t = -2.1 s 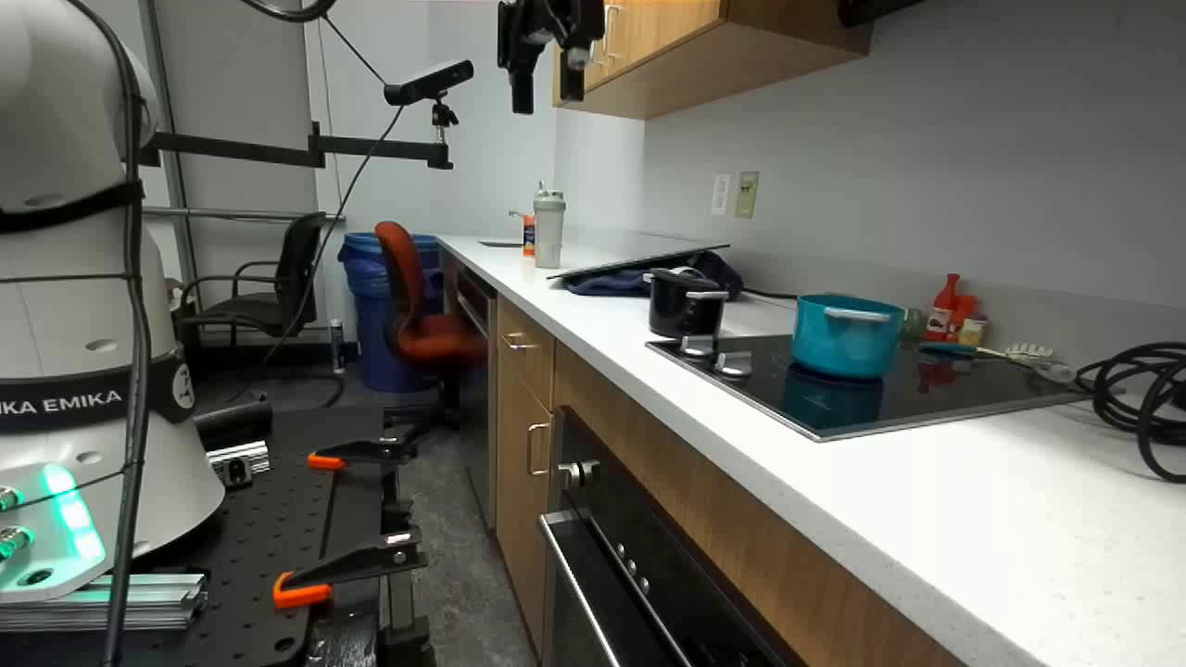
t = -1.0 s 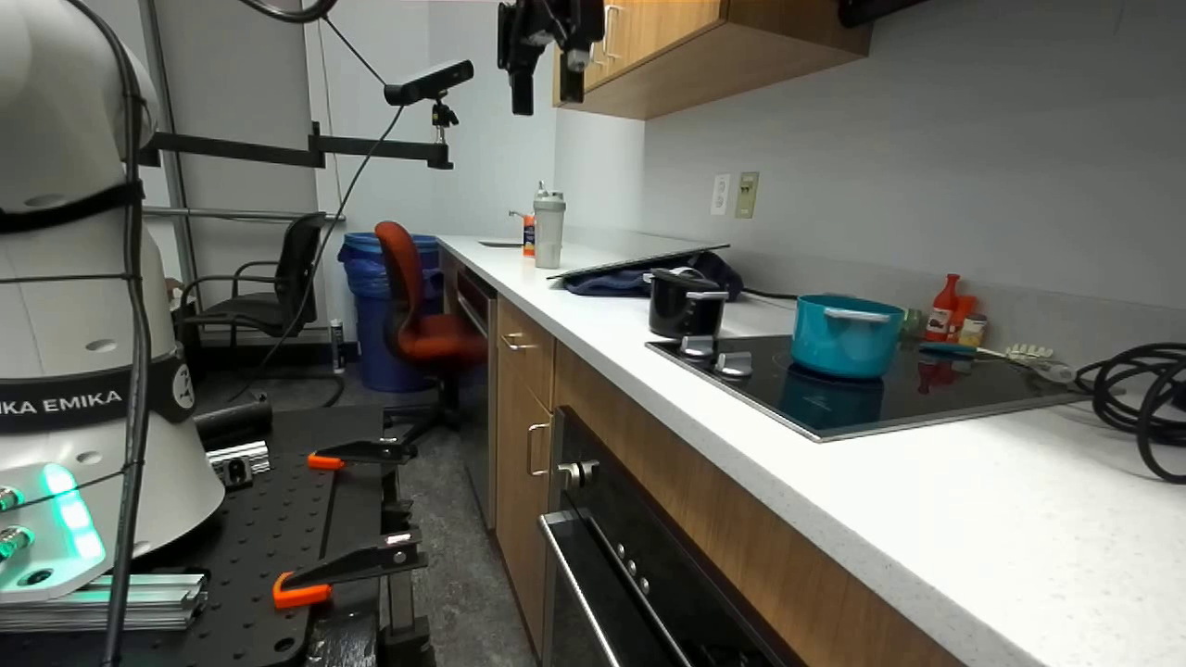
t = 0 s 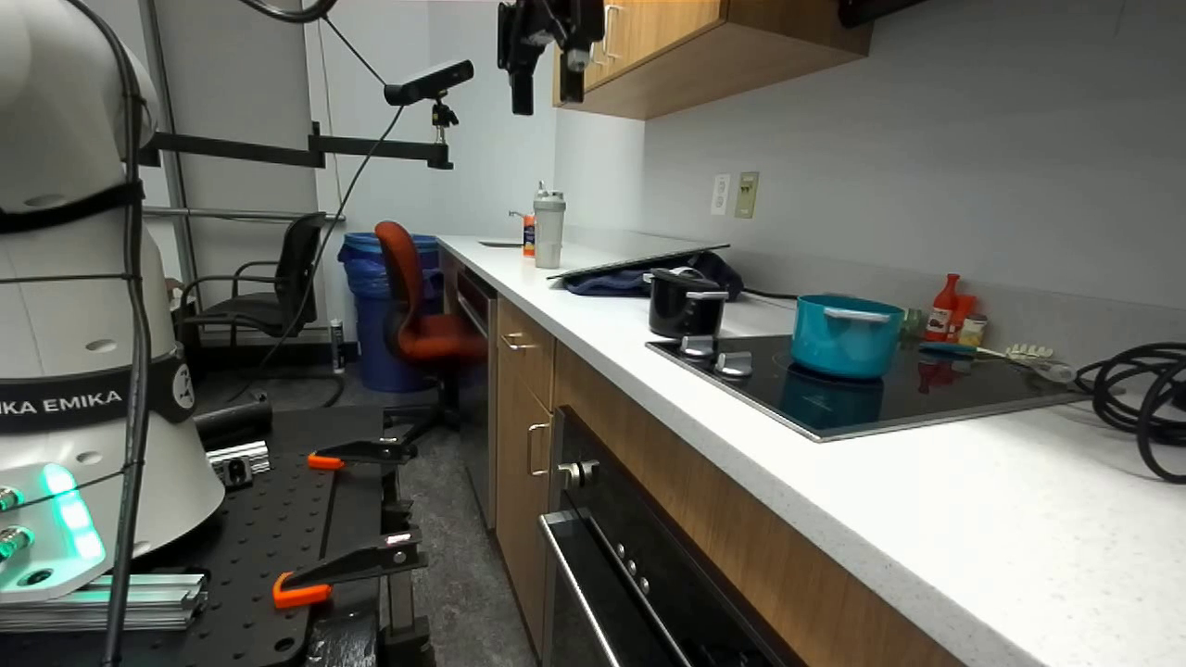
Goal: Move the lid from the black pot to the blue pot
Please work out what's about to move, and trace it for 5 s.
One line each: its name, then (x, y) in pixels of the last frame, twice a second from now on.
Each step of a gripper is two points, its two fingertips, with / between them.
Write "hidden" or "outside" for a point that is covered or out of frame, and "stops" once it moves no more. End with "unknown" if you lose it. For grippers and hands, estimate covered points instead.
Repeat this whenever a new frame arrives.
gripper: (573, 101)/(527, 115) (567, 120)/(521, 130) (568, 160)/(521, 166) (602, 189)/(554, 193) (630, 200)/(585, 202) (630, 202)/(586, 204) (630, 205)/(586, 207) (656, 211)/(610, 212) (675, 228)/(632, 226) (683, 246)/(645, 241) (693, 251)/(657, 246)

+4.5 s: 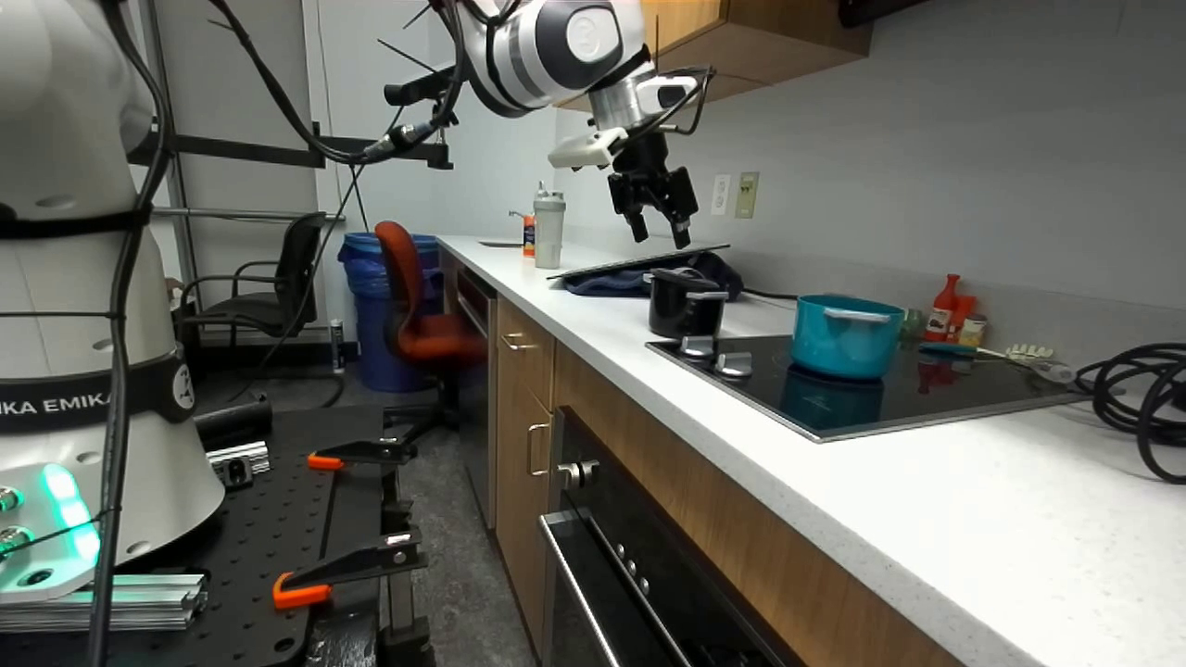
glass pot lid: (682, 280) (682, 280) (682, 280) (685, 279) (688, 278) (694, 269) (705, 261) (738, 255) (772, 249) (797, 269) (816, 282)
gripper: (683, 245)/(644, 240) (692, 251)/(656, 246) (704, 261)/(669, 255) (704, 274)/(679, 269) (700, 271)/(694, 270) (700, 269)/(695, 268) (709, 249)/(703, 248) (744, 234)/(739, 233) (782, 237)/(776, 236) (807, 259)/(802, 257) (825, 273)/(820, 272)

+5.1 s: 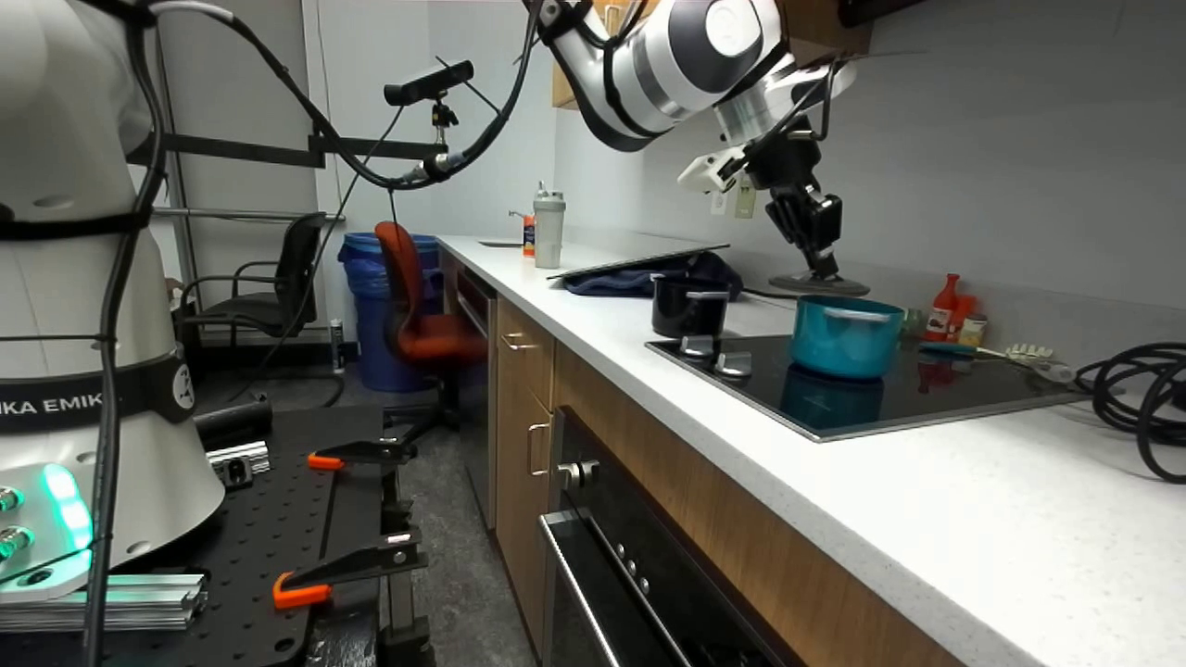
glass pot lid: (819, 283) (838, 290) (857, 296) stops
gripper: (828, 274)/(823, 272) (858, 281)/(852, 279) (872, 285)/(865, 283) (871, 290)/(864, 288) (872, 282)/(842, 274) (875, 278)/(835, 267) (840, 294)/(804, 282) (781, 283)/(749, 274) (732, 262)/(702, 257) (671, 246)/(648, 242) (640, 224)/(620, 225)

